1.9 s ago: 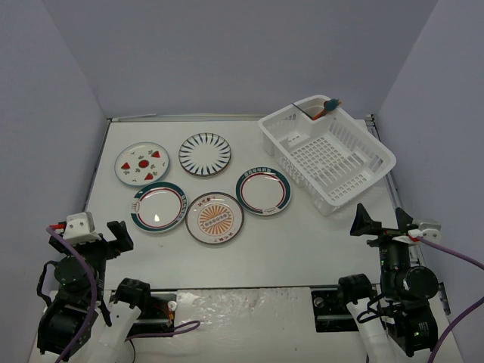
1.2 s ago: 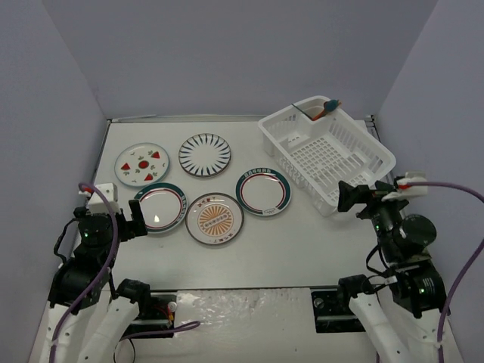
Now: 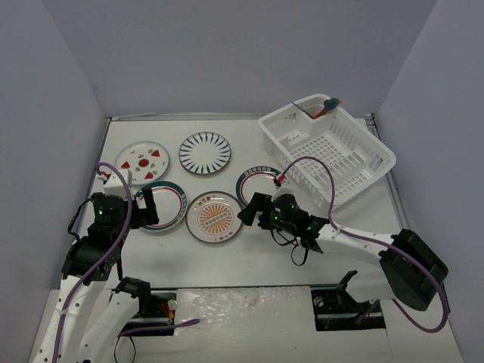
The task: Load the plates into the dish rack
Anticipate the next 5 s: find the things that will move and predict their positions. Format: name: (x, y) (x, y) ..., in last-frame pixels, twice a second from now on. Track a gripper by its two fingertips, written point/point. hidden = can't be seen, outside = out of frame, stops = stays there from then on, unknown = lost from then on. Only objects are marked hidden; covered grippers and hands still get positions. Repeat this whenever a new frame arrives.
orange sunburst plate: (215, 218) (215, 218) (214, 218) (221, 222) (258, 188) (315, 150) (354, 138) (358, 135) (361, 142) (363, 141) (366, 141)
robot's right gripper: (239, 215)/(259, 218) (234, 218)/(249, 222) (233, 219)/(240, 221) (239, 221)/(240, 221) (260, 191)/(262, 190) (335, 145)/(338, 145) (372, 125)/(374, 124) (372, 118)/(374, 117) (370, 129)/(372, 128) (372, 129)/(374, 128) (378, 126)/(380, 125)

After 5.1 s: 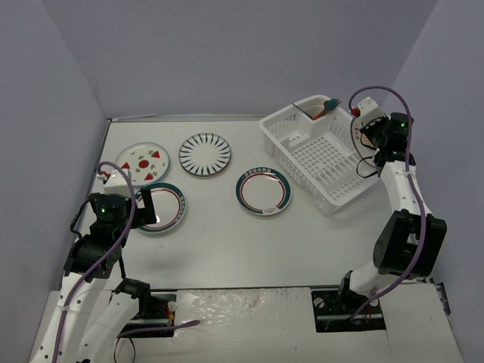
orange sunburst plate: (368, 141) (364, 149) stops
green and red rimmed plate: (158, 207) (158, 207) (158, 207) (158, 207) (158, 207) (158, 207) (189, 200) (203, 201) stops
robot's left gripper: (117, 208)/(149, 205) (116, 208)/(149, 205) (118, 209)/(150, 205) (133, 217)/(161, 205) (128, 235)/(151, 217) (130, 222)/(152, 207) (160, 206)/(177, 199) (176, 210)/(193, 205) (180, 210)/(186, 208) (180, 209)/(183, 208) (177, 208)/(180, 208)
robot's right gripper: (378, 128)/(380, 126) (372, 136)/(374, 135) (363, 135)/(382, 127) (315, 116)/(345, 110) (270, 177)/(287, 177) (262, 189)/(279, 184) (263, 192)/(281, 186) (264, 195)/(282, 189) (265, 196)/(284, 189) (266, 198)/(285, 191) (258, 205)/(277, 198)

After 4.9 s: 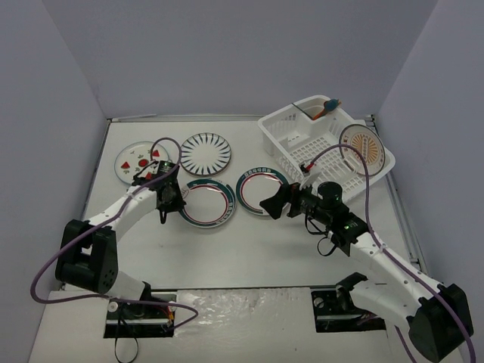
green and red rimmed plate: (206, 203) (203, 201) (201, 201) (200, 202) (201, 195) (204, 190) (208, 188) (214, 187) (271, 144) (352, 131) (355, 143)
robot's left gripper: (178, 209)/(181, 208) (176, 201)/(177, 201) (175, 202)/(176, 202) (173, 201)/(174, 200) (175, 197)/(176, 196) (176, 193)/(177, 192) (179, 190)/(180, 189) (177, 195)/(182, 192) (143, 191)/(169, 182) (128, 197)/(159, 192) (127, 202)/(158, 198)
robot's right gripper: (261, 202)/(280, 195) (245, 209)/(263, 202) (229, 203)/(248, 200) (221, 203)/(240, 200) (216, 202)/(235, 200) (217, 196)/(233, 194) (224, 191)/(231, 190) (238, 184)/(239, 184) (293, 142)/(295, 141) (365, 125)/(367, 124) (365, 136)/(367, 134)

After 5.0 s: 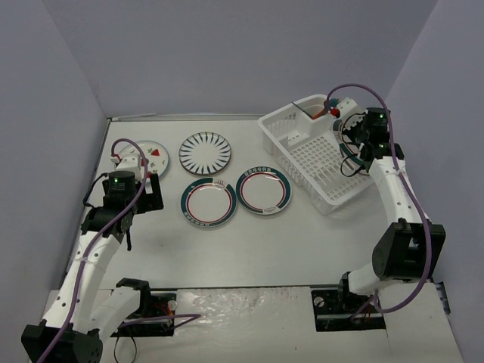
green and red rimmed plate: (355, 143) (354, 148) (355, 154) (357, 152) stops
green and red rimmed plate: (209, 203) (209, 203) (209, 203) (209, 203) (209, 203) (211, 202) (214, 202) (213, 208) (214, 193) (216, 193) (249, 167)
robot's left gripper: (127, 202)/(158, 198) (127, 202)/(158, 198) (127, 202)/(158, 198) (132, 203)/(162, 199) (159, 217)/(183, 206) (183, 219)/(200, 205) (194, 211)/(198, 206) (191, 215)/(192, 214) (188, 200)/(189, 200) (190, 201)/(191, 200) (176, 201)/(196, 192)
robot's right gripper: (365, 136)/(367, 134) (366, 141)/(368, 140) (360, 145)/(367, 141) (357, 135)/(384, 127) (333, 131)/(362, 131) (297, 166)/(316, 162) (293, 174)/(311, 169) (273, 184)/(289, 179) (235, 197)/(251, 192) (234, 191)/(240, 189) (255, 173)/(256, 172)

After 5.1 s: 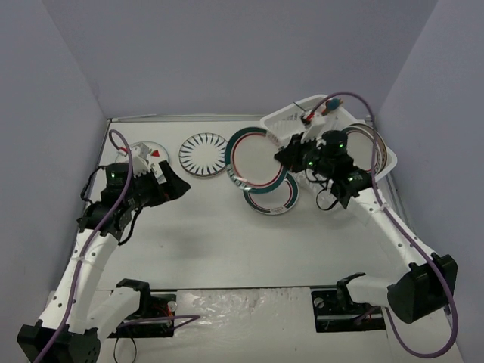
green and red rimmed plate: (256, 160) (321, 153) (352, 149) (354, 149) (353, 156) stops
green and red rimmed plate: (271, 191) (271, 191) (271, 191) (271, 191) (271, 191) (271, 191) (271, 191) (271, 191) (270, 191) (262, 194) (240, 198)
plate with lettered teal rim: hidden hidden hidden hidden hidden hidden hidden hidden hidden (267, 194) (250, 197)
robot's left gripper: (166, 193)/(189, 185) (142, 201)/(171, 197) (137, 204)/(166, 201) (138, 205)/(167, 202) (138, 205)/(167, 203) (138, 204)/(167, 202) (154, 206)/(181, 201) (219, 191)/(242, 186) (243, 194)/(251, 192) (235, 195)/(239, 195) (213, 199)/(216, 198)
robot's right gripper: (276, 155)/(278, 154) (362, 131)/(364, 130) (363, 142)/(365, 141) (363, 140)/(365, 139) (361, 150)/(362, 149) (356, 149)/(375, 143) (347, 128)/(375, 126) (315, 152)/(340, 151) (309, 166)/(334, 162) (301, 170)/(326, 165) (282, 176)/(303, 173)

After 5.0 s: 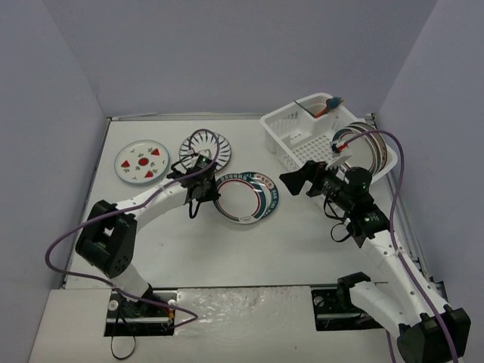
green and red rimmed plate: (240, 198) (231, 192) (228, 177) (251, 162) (286, 145) (320, 129) (347, 143) (348, 155) (346, 160) (346, 161) (349, 158)
robot's left gripper: (213, 198)/(216, 198) (208, 185)/(209, 185) (200, 177)/(202, 176) (204, 178)/(205, 177) (198, 178)/(204, 176) (161, 182)/(189, 177) (158, 195)/(186, 195) (155, 195)/(183, 194) (154, 196)/(182, 195) (155, 196)/(183, 195) (159, 198)/(186, 196)
robot's right gripper: (281, 176)/(301, 173) (258, 180)/(277, 178) (250, 185)/(268, 183) (246, 182)/(258, 178) (256, 173)/(257, 172) (341, 127)/(343, 126) (359, 143)/(361, 141) (360, 150)/(362, 149) (354, 155)/(356, 153) (350, 158)/(362, 150) (355, 142)/(375, 134)

